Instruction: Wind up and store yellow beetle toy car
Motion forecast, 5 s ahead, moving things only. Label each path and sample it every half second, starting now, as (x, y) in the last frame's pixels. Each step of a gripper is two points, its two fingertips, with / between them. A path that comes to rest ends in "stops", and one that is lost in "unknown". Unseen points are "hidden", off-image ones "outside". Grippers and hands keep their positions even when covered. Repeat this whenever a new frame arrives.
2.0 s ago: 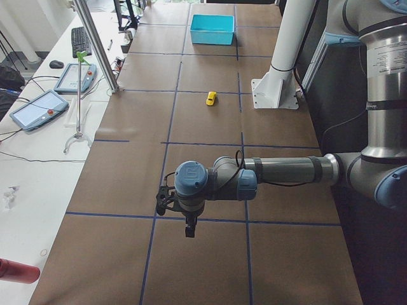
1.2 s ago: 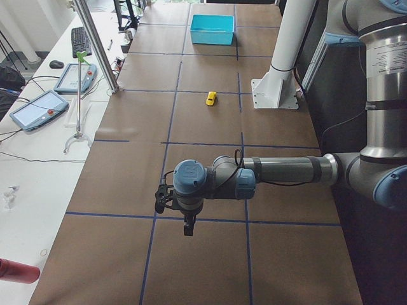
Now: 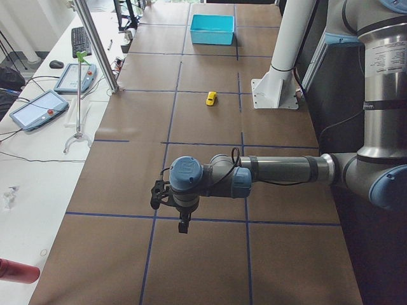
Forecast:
robot's left gripper: (185, 227)/(189, 203) (175, 213)/(183, 192) (161, 185)/(173, 168) (159, 146)/(174, 135) (177, 102)/(193, 96) (197, 76)/(211, 72) (201, 73)/(215, 69) (202, 82)/(217, 82) (204, 89)/(218, 92) stops

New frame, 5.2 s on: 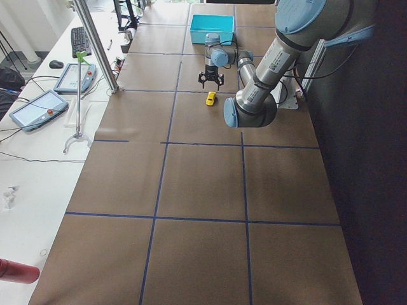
yellow beetle toy car: (211, 98) (211, 98) (211, 98) (211, 98) (211, 98) (210, 97) (208, 90) (206, 84) (204, 83) (202, 84) (200, 86)
robot's left gripper: (204, 88)/(218, 90) (206, 89)/(220, 91) (209, 91)/(222, 93) (207, 91)/(221, 93) (207, 91)/(220, 94) (208, 93)/(218, 95) (205, 86)/(212, 88) (203, 76)/(210, 77) (200, 78)/(207, 79) (199, 80)/(206, 81) (197, 80)/(205, 81)

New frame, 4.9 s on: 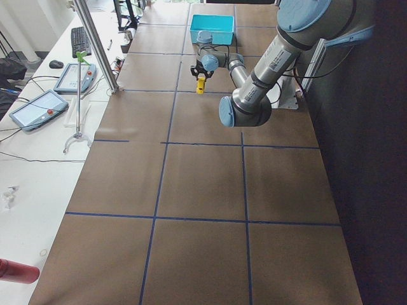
yellow beetle toy car: (200, 86) (200, 87) (200, 88) (200, 89) (200, 91) (200, 93) (200, 96) (201, 98) (201, 100) (202, 100) (205, 78)
robot's left gripper: (198, 80)/(205, 81) (197, 81)/(204, 82) (197, 82)/(204, 83) (197, 83)/(204, 84) (197, 84)/(204, 85) (197, 87)/(205, 88) (197, 90)/(205, 91) (198, 93)/(205, 94) (198, 95)/(206, 96) (198, 96)/(208, 97) (196, 95)/(210, 96)

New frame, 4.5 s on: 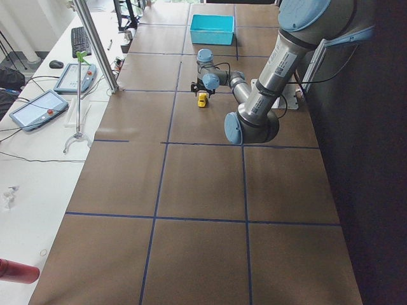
yellow beetle toy car: (202, 100) (205, 77) (208, 55) (209, 47) stops
robot's left gripper: (198, 96)/(208, 97) (196, 95)/(210, 96) (193, 96)/(207, 97) (189, 100)/(203, 100) (175, 105)/(191, 105) (162, 121)/(178, 118) (162, 146)/(179, 138) (167, 194)/(182, 179) (181, 237)/(187, 213) (186, 244)/(186, 219) (182, 245)/(184, 219)
robot's right gripper: outside outside outside outside outside outside outside (203, 7)/(197, 1) (204, 23)/(194, 18) (208, 36)/(197, 33) (212, 39)/(200, 37)

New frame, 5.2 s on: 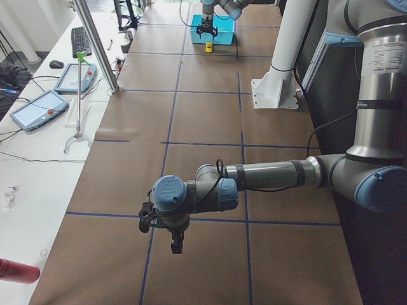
yellow beetle toy car: (209, 47) (209, 47) (209, 47) (209, 47) (209, 43) (210, 31) (212, 20) (213, 19) (213, 24) (212, 29) (212, 31)
robot's left gripper: (180, 247)/(182, 221) (179, 250)/(181, 224) (179, 252)/(182, 226) (178, 250)/(180, 224) (174, 238)/(177, 212) (175, 225)/(177, 201) stops
robot's right gripper: (212, 40)/(201, 38) (214, 42)/(202, 41) (215, 45)/(204, 45) (214, 46)/(204, 46) (212, 45)/(206, 45) (213, 32)/(207, 31) (216, 15)/(210, 15) (213, 21)/(208, 21) (215, 28)/(210, 28) stops

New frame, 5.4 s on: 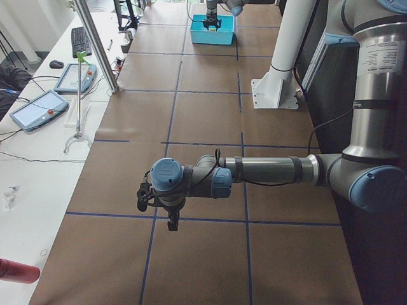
robot's right gripper: (216, 31)/(209, 30) (219, 23)/(208, 22) (220, 5)/(210, 2) outside outside outside outside outside outside stops

